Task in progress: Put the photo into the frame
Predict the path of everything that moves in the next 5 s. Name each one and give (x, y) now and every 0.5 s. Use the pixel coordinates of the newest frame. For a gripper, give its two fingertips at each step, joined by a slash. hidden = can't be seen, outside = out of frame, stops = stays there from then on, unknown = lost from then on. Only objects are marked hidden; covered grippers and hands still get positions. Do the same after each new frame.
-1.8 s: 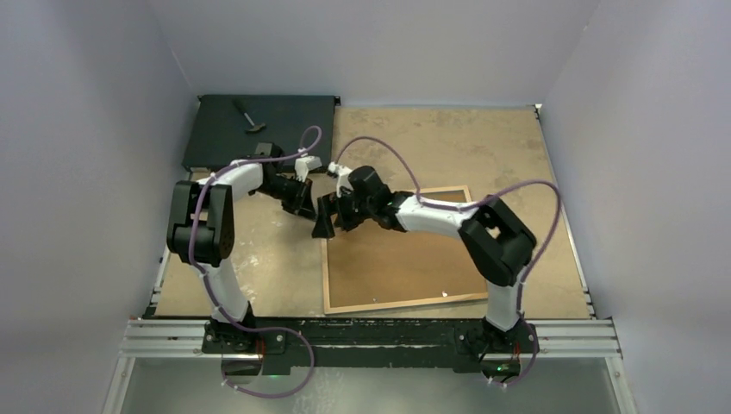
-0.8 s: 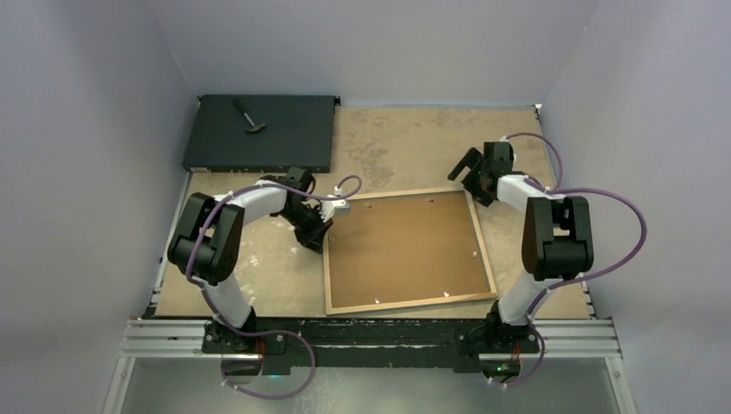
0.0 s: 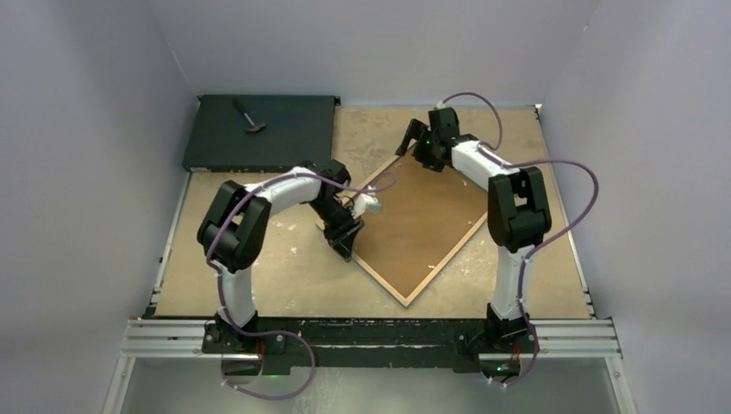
robot's left gripper: (349, 253)/(351, 259) (335, 193)/(339, 198) (340, 203)/(341, 204) (339, 220)/(340, 221) stops
robot's right gripper: (399, 152)/(424, 164) (413, 166)/(439, 179) (400, 209)/(424, 222) (366, 216)/(388, 229) (344, 217)/(363, 228) (346, 210)/(360, 219) (345, 208)/(357, 216) (343, 207)/(354, 214) (345, 206)/(357, 212) (342, 209)/(353, 215) (341, 210)/(352, 216)

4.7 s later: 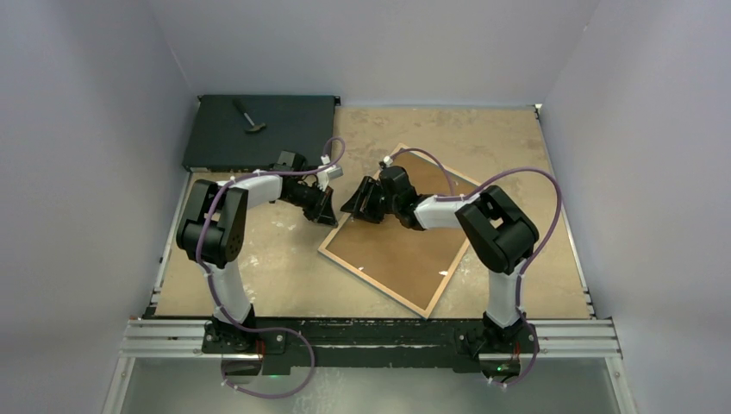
robot's left gripper: (337, 225)/(338, 225) (336, 226)/(336, 226) (334, 227)/(335, 228) (332, 230)/(332, 231) (334, 236)/(335, 236) (338, 235)/(339, 235) (338, 235)/(339, 235) (339, 235)/(339, 235) (338, 235)/(338, 235) (338, 231)/(339, 231) (352, 178)/(355, 179)
robot's right gripper: (341, 209)/(353, 215) (338, 211)/(349, 217) (336, 213)/(346, 219) (327, 216)/(342, 220) (332, 221)/(347, 223) (339, 217)/(354, 219) (345, 222)/(353, 223) (345, 225)/(351, 226) (343, 226)/(349, 226) (354, 206)/(367, 206) (371, 176)/(384, 181)

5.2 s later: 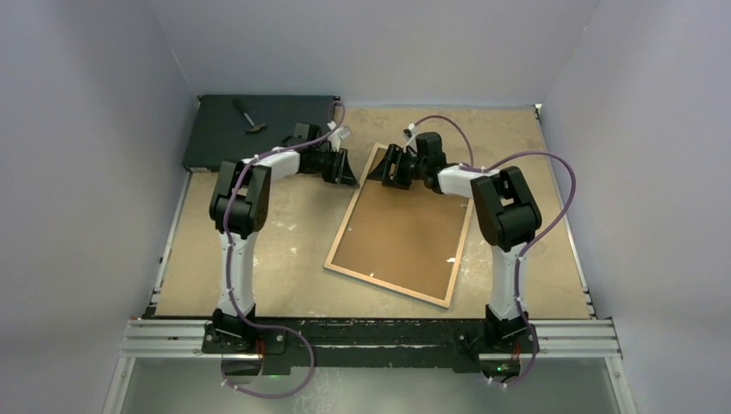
robot's left gripper: (357, 184)/(359, 185) (360, 186)/(361, 186) (360, 186)/(361, 187) (360, 187)/(360, 187) (356, 185)/(356, 186) (356, 193)/(356, 193) (357, 216)/(357, 216) (355, 201)/(356, 201) stops
robot's right gripper: (369, 177)/(382, 182) (365, 172)/(377, 178) (363, 171)/(374, 177) (362, 170)/(372, 175) (356, 169)/(366, 173) (352, 172)/(363, 174) (350, 182)/(361, 184) (355, 183)/(365, 183) (355, 189)/(363, 188) (355, 192)/(361, 191) (350, 192)/(360, 190)

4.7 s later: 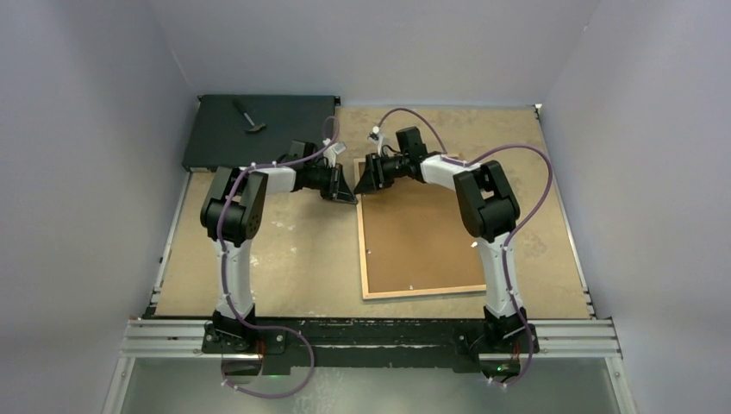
wooden picture frame with blue edge: (419, 225) (420, 226) (422, 226) (428, 223) (422, 214) (422, 202) (422, 200) (423, 199) (420, 204) (413, 224) (413, 240)
robot's left gripper: (357, 201)/(358, 201) (353, 208)/(354, 208) (356, 239)/(357, 240) (377, 257)/(377, 258) (396, 268)/(396, 268) (406, 256)/(408, 258) (376, 213)/(379, 217) (315, 173)/(324, 178) (276, 163)/(299, 171) (314, 207)/(328, 212) (325, 219)/(332, 221)
robot's right gripper: (354, 194)/(360, 192) (369, 163)/(388, 167) (457, 141)/(478, 159) (429, 138)/(450, 153) (374, 138)/(394, 146) (343, 176)/(362, 181) (352, 149)/(372, 154) (396, 130)/(417, 138) (391, 134)/(410, 141) (357, 169)/(376, 170) (351, 173)/(371, 175)

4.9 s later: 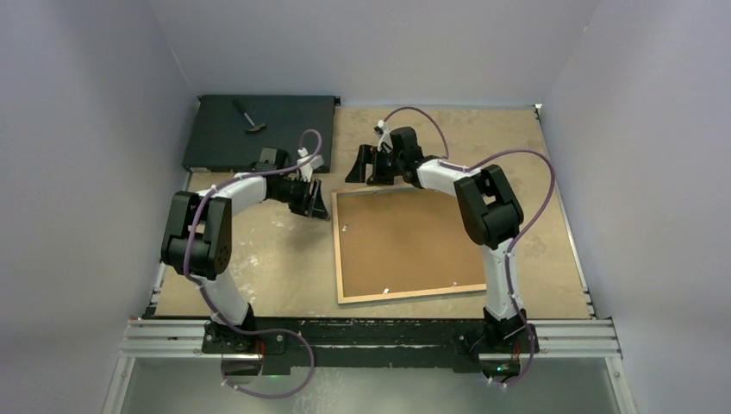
robot's left gripper: (323, 215)/(330, 217) (335, 226)/(338, 226) (336, 226)/(338, 226) (337, 226)/(338, 226) (337, 225)/(338, 226) (337, 225)/(338, 225) (337, 225)/(338, 225) (336, 225)/(336, 225) (324, 202)/(325, 202) (290, 170)/(297, 172) (275, 169)/(285, 171)
robot's right gripper: (348, 179)/(367, 181) (357, 203)/(372, 207) (343, 223)/(354, 228) (336, 222)/(347, 227) (336, 222)/(349, 225) (333, 222)/(344, 224) (331, 224)/(342, 225) (328, 226)/(338, 226) (330, 228)/(350, 212) (344, 308)/(356, 277) (366, 302)/(373, 282)

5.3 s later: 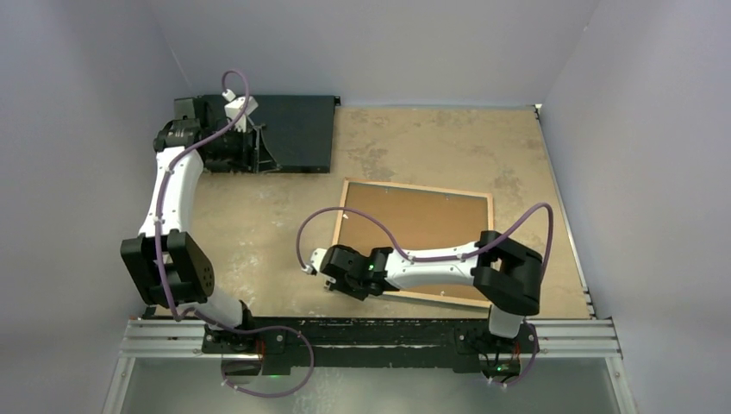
wooden picture frame with blue edge: (413, 241) (410, 244) (409, 245) (404, 236) (394, 230) (387, 226) (385, 220) (388, 213) (392, 206) (396, 198) (402, 185)
robot's left gripper: (267, 162)/(279, 165) (270, 159)/(283, 166) (269, 161)/(281, 172) (272, 180)/(279, 201) (281, 219)/(278, 254) (305, 206)/(297, 232) (307, 211)/(305, 217) (315, 191)/(314, 198) (314, 190)/(313, 198) (310, 169)/(313, 193) (282, 107)/(304, 138)
robot's right gripper: (354, 288)/(356, 283) (346, 294)/(353, 274) (360, 296)/(364, 285) (353, 275)/(353, 274) (335, 245)/(335, 244) (324, 231)/(324, 230) (321, 225)/(328, 211) (351, 214)/(364, 187) (354, 221)/(363, 199) (355, 211)/(359, 202) (384, 152)/(390, 146)

